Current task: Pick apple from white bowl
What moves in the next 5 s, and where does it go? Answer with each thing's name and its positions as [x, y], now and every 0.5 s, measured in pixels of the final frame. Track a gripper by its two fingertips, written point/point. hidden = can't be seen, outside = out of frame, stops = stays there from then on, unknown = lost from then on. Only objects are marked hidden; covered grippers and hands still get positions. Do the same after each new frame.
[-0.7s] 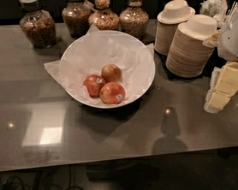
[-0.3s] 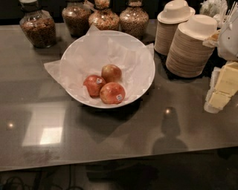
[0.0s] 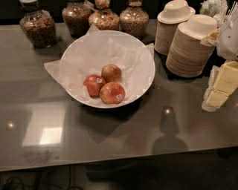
robot gripper: [208, 109]/[202, 42] [186, 100]/[179, 38] [176, 96]/[170, 36] [168, 91]/[163, 33] [155, 80]/[152, 30] [149, 76]/[146, 29] [142, 75]/[137, 34] [135, 77]/[128, 41] [127, 78]/[118, 48] [125, 77]/[116, 50] [122, 75]/[114, 52]

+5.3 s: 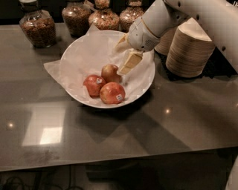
red-yellow apple: [112, 74] [112, 74] [112, 74] [112, 74] [112, 74] [112, 73] [113, 73] [114, 73] [115, 73] [117, 65] [119, 58]
robot gripper: [119, 73]/[113, 53] [116, 77]/[109, 55] [113, 80]/[106, 56] [113, 82]/[105, 60] [113, 84]/[105, 64] [113, 84]/[105, 65] [114, 84]/[106, 66] [115, 84]/[106, 67] [116, 84]/[106, 68] [117, 78]/[109, 58] [119, 71]/[112, 49]

